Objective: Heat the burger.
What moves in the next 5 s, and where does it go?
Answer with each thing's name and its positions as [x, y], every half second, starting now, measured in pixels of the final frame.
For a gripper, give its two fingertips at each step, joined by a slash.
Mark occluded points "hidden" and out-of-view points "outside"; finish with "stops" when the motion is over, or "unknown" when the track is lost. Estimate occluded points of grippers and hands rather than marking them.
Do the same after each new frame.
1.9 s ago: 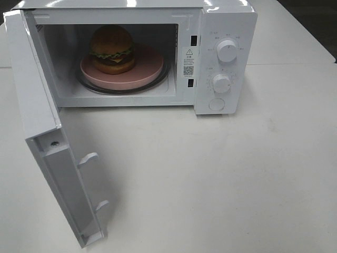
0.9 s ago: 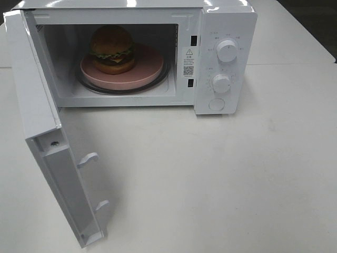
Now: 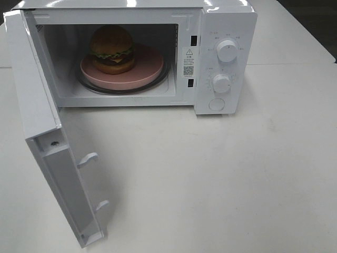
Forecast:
white microwave door: [54, 126] [54, 126] [54, 126] [54, 126] [54, 126] [54, 126] [54, 126] [54, 126] [54, 126] [73, 115] [100, 92]
left gripper: outside outside outside outside outside outside outside outside [0, 89]/[1, 93] [32, 85]/[34, 90] [69, 72]/[73, 79]

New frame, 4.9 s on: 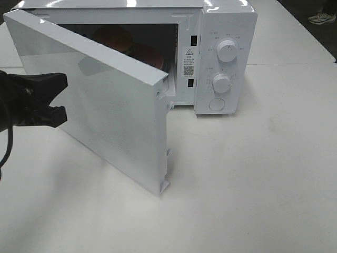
white microwave door: [97, 96] [113, 76] [111, 68] [110, 66] [110, 65] stops
left gripper: [63, 76]/[67, 82] [92, 59]/[95, 64] [122, 45]/[126, 51] [141, 36]/[144, 42] [159, 35]/[163, 40] [170, 30]/[174, 35] [162, 36]/[167, 40] [182, 119]/[186, 116] [130, 149]/[135, 144] [43, 129]/[49, 124] outside

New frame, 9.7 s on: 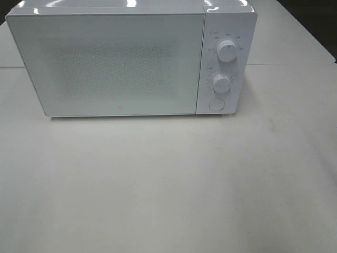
right gripper: outside outside outside [260, 99]/[304, 99] [230, 88]/[272, 89] [211, 84]/[249, 85] [205, 77]/[241, 78] [204, 76]/[239, 77] [205, 82]/[236, 82] [212, 82]/[231, 82] [212, 82]/[231, 83]

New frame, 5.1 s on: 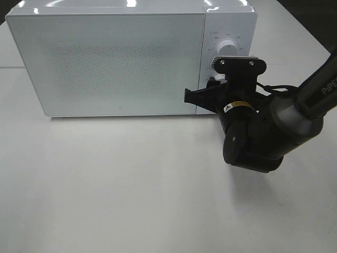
right gripper: [213, 81]/[231, 84] [215, 78]/[228, 88] [218, 75]/[224, 91] [221, 74]/[221, 92] [219, 73]/[218, 94] [215, 72]/[215, 97] [218, 77]/[220, 99] [206, 83]/[213, 91] [220, 125]/[226, 134] [234, 167]/[240, 176] [273, 195]/[280, 209]

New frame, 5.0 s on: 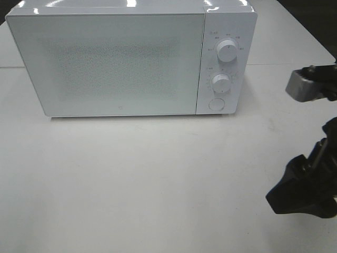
right gripper: [267, 197]/[275, 211] [329, 180]/[336, 194] outside outside outside outside outside [314, 87]/[319, 84] [297, 88]/[315, 86] [273, 102]/[318, 99] [251, 112]/[295, 109]

